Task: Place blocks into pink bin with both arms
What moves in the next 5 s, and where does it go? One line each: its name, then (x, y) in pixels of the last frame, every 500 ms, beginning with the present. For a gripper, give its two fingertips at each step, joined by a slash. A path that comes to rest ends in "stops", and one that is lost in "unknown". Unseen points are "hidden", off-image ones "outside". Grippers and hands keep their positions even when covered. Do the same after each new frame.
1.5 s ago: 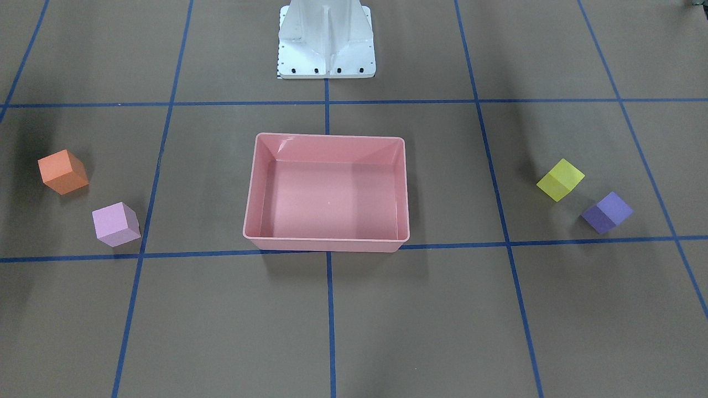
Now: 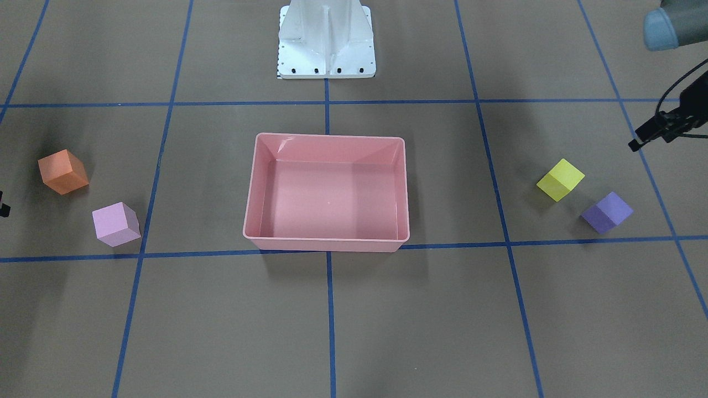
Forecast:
yellow block: (561, 179) (561, 179) (561, 179) (556, 180) (538, 182) (444, 167) (367, 162) (340, 174) (337, 180) (333, 185) (332, 188)
orange block: (63, 172) (63, 172) (63, 172) (63, 172) (63, 172) (63, 172) (63, 172) (65, 174) (71, 179) (77, 184) (90, 190)
robot's left gripper: (668, 141)/(636, 148) (591, 157)/(560, 169) (579, 166)/(550, 181) (579, 170)/(552, 184) (551, 174)/(534, 185) (452, 150)/(434, 164) (374, 149)/(355, 163) (349, 162)/(331, 175) (347, 164)/(329, 177) (354, 162)/(325, 182) (410, 151)/(377, 169)
robot's right gripper: (7, 214)/outside (9, 214)/outside (11, 213)/outside (14, 212)/outside (17, 211)/outside (26, 184)/outside (61, 155)/(19, 168) (78, 155)/(37, 169) (78, 160)/(38, 173) (77, 165)/(50, 174) (110, 195)/(82, 203)

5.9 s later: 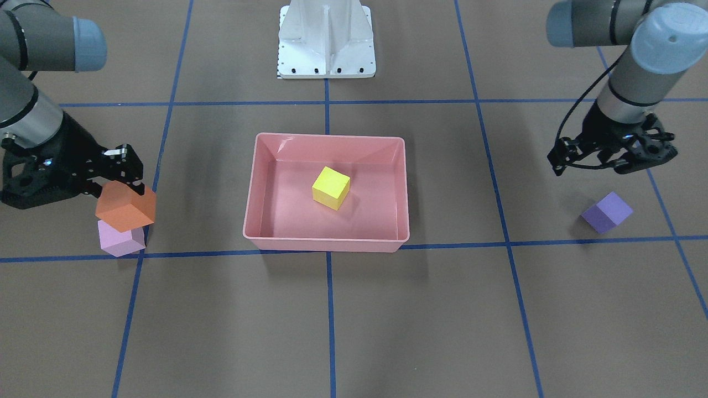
orange block: (126, 206) (214, 185) (292, 169) (287, 190) (283, 211) stops
purple block: (607, 212) (607, 212) (607, 212) (607, 212) (607, 212) (607, 212) (607, 212) (608, 212) (612, 209) (599, 214) (565, 216)
robot's left gripper: (599, 161)/(557, 172) (677, 175)/(632, 183) (688, 182)/(648, 196) (652, 202)/(623, 221) (615, 206)/(588, 224) (612, 203)/(584, 220) (613, 196)/(583, 213) (627, 194)/(595, 210) (635, 195)/(602, 211) (626, 208)/(602, 220) (578, 219)/(560, 233)
robot's right gripper: (146, 193)/(115, 200) (272, 170)/(243, 173) (308, 160)/(281, 161) (312, 161)/(281, 163) (316, 160)/(273, 163) (314, 162)/(271, 164) (313, 162)/(270, 165) (310, 163)/(267, 165) (301, 170)/(257, 171) (270, 176)/(225, 175) (179, 194)/(131, 193)

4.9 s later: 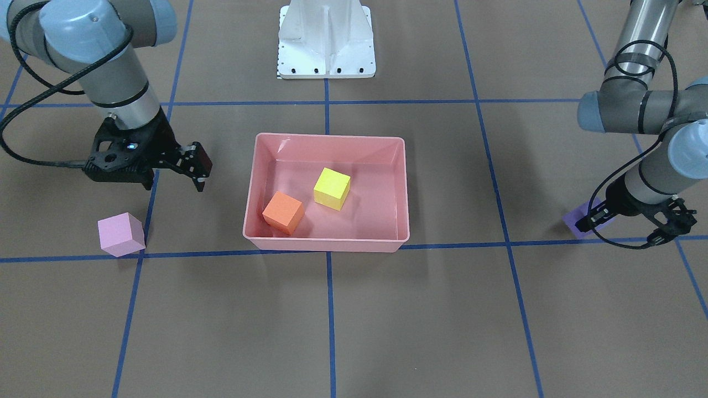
purple block: (589, 218) (509, 211) (413, 184) (389, 176) (379, 173) (370, 172) (373, 181) (377, 191) stops
light pink block: (122, 234) (122, 234) (122, 234) (131, 232) (143, 229) (161, 223) (215, 200) (269, 177) (301, 168) stops
robot's left gripper: (600, 215)/(581, 227) (525, 209)/(506, 227) (422, 176)/(402, 195) (391, 168)/(370, 185) (371, 157)/(350, 173) (375, 165)/(356, 181) (394, 171)/(365, 195) (420, 179)/(388, 207) (434, 179)/(402, 209) (482, 172)/(447, 194) (622, 154)/(580, 160)
robot's right gripper: (203, 190)/(155, 189) (154, 205)/(106, 207) (137, 225)/(89, 230) (144, 235)/(97, 244) (144, 237)/(101, 246) (179, 227)/(150, 233) (265, 178)/(236, 181) (316, 163)/(289, 165) (315, 163)/(275, 165) (255, 188)/(210, 191) (90, 209)/(36, 219)

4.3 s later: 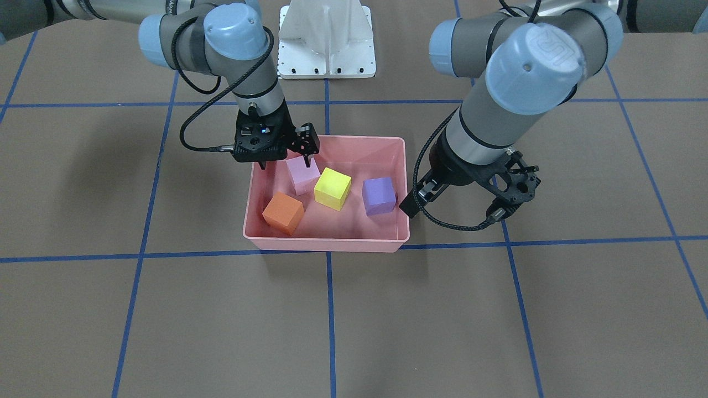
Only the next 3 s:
robot's left gripper: (454, 180)/(420, 207) (562, 160)/(523, 171) outside/(665, 143) outside outside stops
robot's right gripper: (293, 175)/(250, 178) (156, 203)/(107, 211) (4, 218)/outside outside outside outside outside

